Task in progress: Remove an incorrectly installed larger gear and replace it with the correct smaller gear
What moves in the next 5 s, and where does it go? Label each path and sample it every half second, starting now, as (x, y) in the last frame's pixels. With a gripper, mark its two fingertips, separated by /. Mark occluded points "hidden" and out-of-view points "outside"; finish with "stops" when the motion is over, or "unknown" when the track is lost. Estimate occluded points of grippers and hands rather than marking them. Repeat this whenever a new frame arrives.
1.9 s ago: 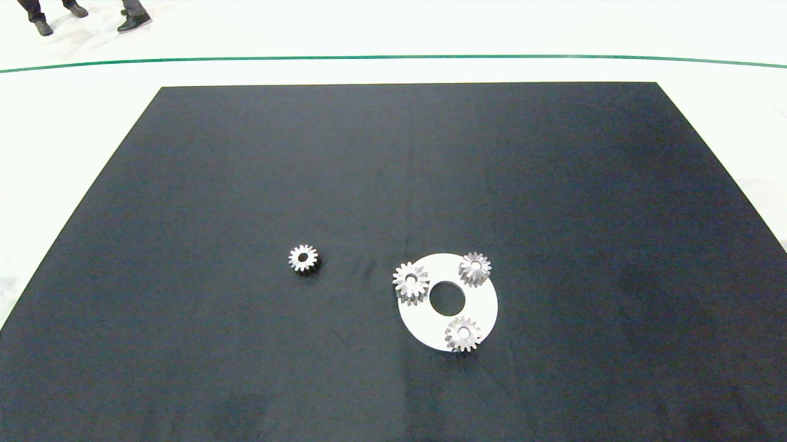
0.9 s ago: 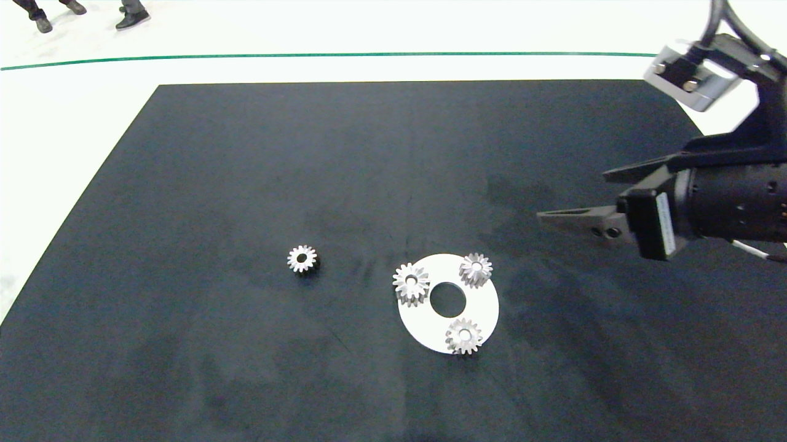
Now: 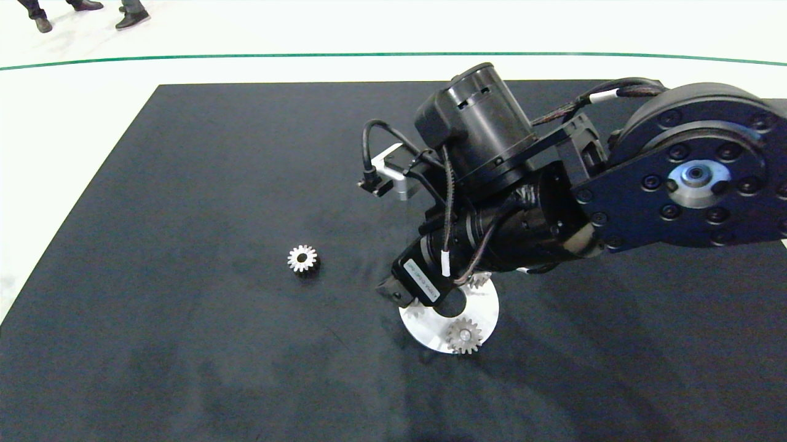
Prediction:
larger silver gear: (411, 284) (411, 284) (411, 284) (411, 284) hidden hidden (411, 284) (418, 262) (482, 260) (581, 298) (587, 333)
robot's left gripper: outside outside outside outside outside outside outside outside outside outside/(17, 251) (137, 237)/(221, 256)
robot's right gripper: (382, 283)/(435, 230) (393, 297)/(442, 244) (396, 296)/(439, 251) (393, 296)/(428, 258) (394, 297)/(421, 266) (400, 295)/(420, 272) (404, 288)/(418, 272) (407, 274)/(414, 267) (466, 233)/(470, 230) (625, 307)/(630, 305) (610, 324)/(614, 321)

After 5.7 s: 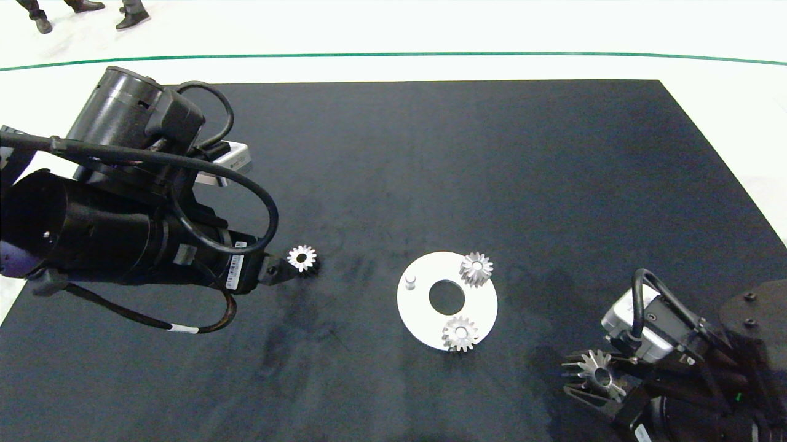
larger silver gear: (594, 379) (585, 389) (579, 395) stops
smaller silver gear: (304, 259) (304, 259) (304, 259) hidden hidden hidden hidden hidden hidden hidden (318, 250)
robot's left gripper: (220, 251)/(291, 271) (201, 251)/(274, 267) (225, 252)/(294, 271) (284, 254)/(342, 281) (285, 245)/(338, 272) (288, 249)/(333, 271) (292, 254)/(328, 272) (299, 255)/(326, 268) (301, 263)/(320, 272) (300, 270)/(311, 275) (309, 256)/(312, 258)
robot's right gripper: (572, 387)/(600, 357) (559, 409)/(613, 352) (603, 355)/(664, 292) outside outside outside outside outside outside outside outside

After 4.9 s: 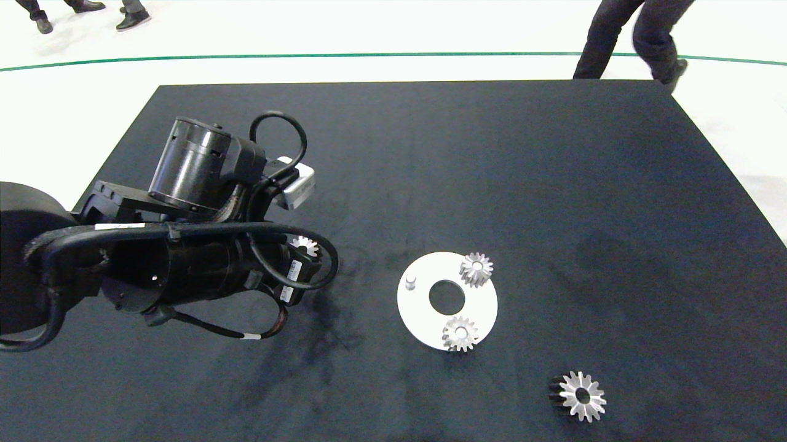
smaller silver gear: (305, 249) (353, 252) (390, 258) (401, 266) (409, 269) stops
robot's left gripper: (301, 257)/(306, 260) (349, 259)/(351, 260) (384, 258)/(386, 260) (405, 267)/(407, 268) (408, 276)/(410, 277) stops

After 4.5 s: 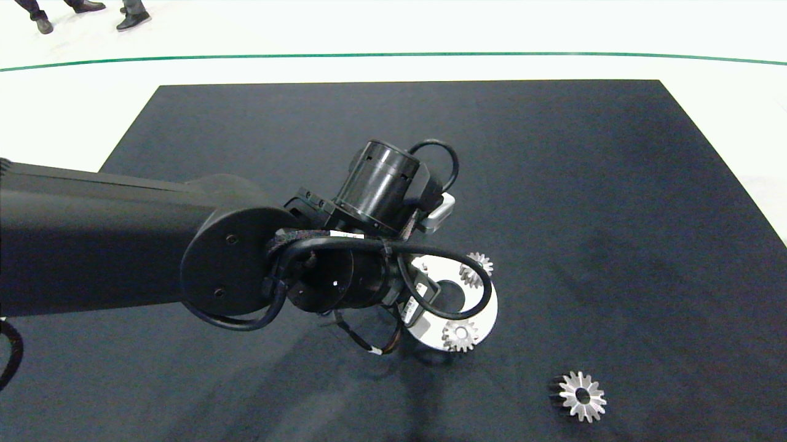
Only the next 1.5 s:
robot's left gripper: (411, 277)/(412, 279) (412, 277)/(413, 279) (381, 262)/(435, 310) (373, 254)/(429, 301)

